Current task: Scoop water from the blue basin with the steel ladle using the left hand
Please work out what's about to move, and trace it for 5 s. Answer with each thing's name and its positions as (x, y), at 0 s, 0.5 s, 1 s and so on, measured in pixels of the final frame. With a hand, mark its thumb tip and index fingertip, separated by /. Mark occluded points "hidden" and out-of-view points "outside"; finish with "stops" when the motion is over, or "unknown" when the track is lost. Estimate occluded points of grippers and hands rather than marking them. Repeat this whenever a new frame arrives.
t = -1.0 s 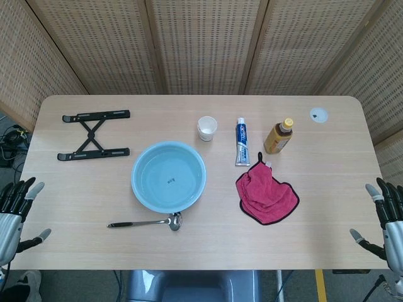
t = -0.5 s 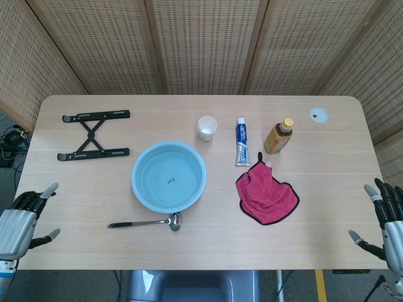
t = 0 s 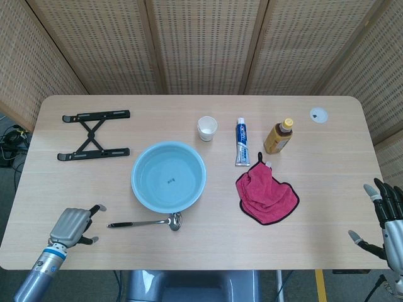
steel ladle with black handle: (145, 223) (145, 223) (145, 223) (145, 223) (145, 223) (143, 229) (141, 230) (139, 227) (143, 205) (152, 179) (154, 172)
left robot hand: (98, 238)/(105, 209) (116, 231)/(121, 216) (129, 229)/(133, 219) (132, 229)/(135, 221) (132, 229)/(134, 221) (131, 228)/(134, 222) (128, 226)/(130, 221) (124, 221)/(127, 216) (126, 199)/(130, 193) (132, 173)/(136, 167) (134, 168)/(138, 163)
right robot hand: (349, 231)/(364, 185) (347, 230)/(361, 184) (346, 230)/(359, 184) (346, 230)/(360, 184) (347, 229)/(361, 182) (347, 229)/(361, 182) (348, 229)/(361, 182) (347, 229)/(361, 183) (347, 228)/(361, 182) (350, 224)/(365, 178) (353, 221)/(370, 175)

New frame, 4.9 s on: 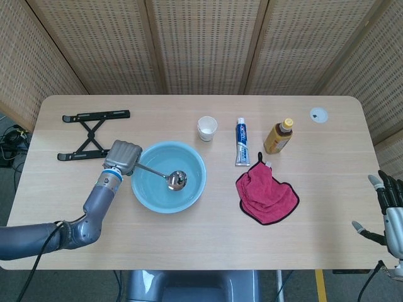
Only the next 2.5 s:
steel ladle with black handle: (153, 172) (156, 172) (158, 172) (161, 170) (161, 165) (161, 160)
left robot hand: (133, 169)/(137, 163) (137, 167)/(142, 162) (144, 168)/(150, 163) (148, 167)/(154, 162) (148, 162)/(154, 158) (149, 158)/(155, 153)
right robot hand: (353, 221)/(369, 176) (356, 220)/(375, 174) (360, 218)/(381, 172) (362, 218)/(383, 171) (359, 218)/(379, 172) (358, 218)/(378, 171)

